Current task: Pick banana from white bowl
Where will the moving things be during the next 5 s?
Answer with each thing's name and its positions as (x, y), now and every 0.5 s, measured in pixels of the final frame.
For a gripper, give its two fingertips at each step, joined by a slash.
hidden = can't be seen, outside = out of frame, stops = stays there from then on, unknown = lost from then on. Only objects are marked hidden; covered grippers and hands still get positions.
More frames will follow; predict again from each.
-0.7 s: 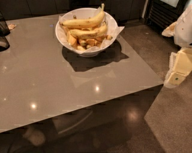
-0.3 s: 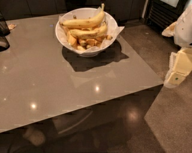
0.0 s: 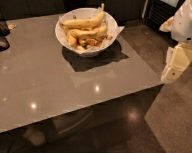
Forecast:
robot gripper: (165, 81)/(160, 29) (153, 69)/(145, 22) (146, 62)/(137, 17) (141, 58)/(132, 14) (132, 50)/(125, 13) (131, 49)/(123, 11) (126, 43)/(118, 5) (119, 35)/(111, 2) (111, 31)/(104, 5) (104, 34)/(98, 14) (100, 40)/(94, 20)

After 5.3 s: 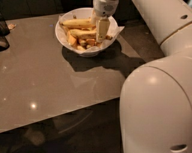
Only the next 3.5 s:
spotted yellow banana: (89, 33) (89, 33) (89, 33) (91, 33) (93, 32) (94, 30) (94, 29) (95, 28)
robot gripper: (99, 42)/(92, 23) (99, 42)/(93, 25) (97, 42)/(93, 28) (98, 41)/(96, 30) (99, 40)/(97, 29) (99, 39)/(97, 27) (100, 38)/(98, 26) (100, 37)/(98, 26)

